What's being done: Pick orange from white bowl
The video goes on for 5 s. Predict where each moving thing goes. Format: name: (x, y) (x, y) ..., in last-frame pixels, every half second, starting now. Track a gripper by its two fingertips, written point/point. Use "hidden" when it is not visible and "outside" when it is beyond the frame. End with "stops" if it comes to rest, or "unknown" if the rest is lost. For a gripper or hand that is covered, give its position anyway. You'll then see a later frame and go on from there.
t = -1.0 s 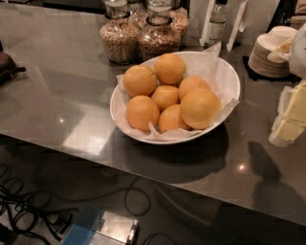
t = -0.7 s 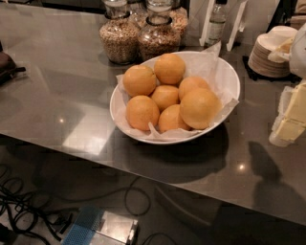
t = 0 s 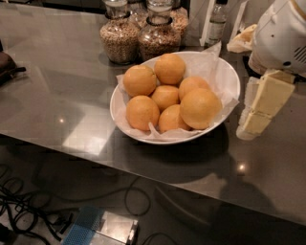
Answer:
robot gripper: (244, 135)/(229, 48) (206, 140)/(185, 51) (164, 137)/(150, 61) (152, 132)/(146, 66) (151, 125)/(148, 68) (155, 117)/(154, 69) (167, 109)/(170, 68) (175, 111)/(179, 73) (182, 119)/(186, 82) (183, 121)/(188, 85) (185, 123)/(190, 88)

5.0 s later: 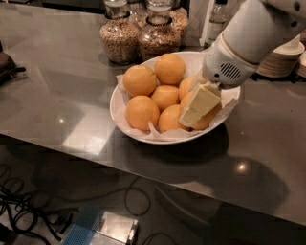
large orange: (201, 109) (201, 109) (201, 109) (201, 109) (201, 109) (196, 108) (171, 82) (173, 70) (204, 72) (208, 80) (198, 80)
robot gripper: (185, 123)/(190, 88) (190, 126)/(196, 90) (193, 129)/(201, 94) (194, 130)/(202, 95) (194, 130)/(202, 95) (189, 128)/(196, 93) (166, 108)/(170, 66) (171, 98)/(172, 53) (201, 99)/(201, 55) (205, 106)/(204, 60) (197, 112)/(192, 57)

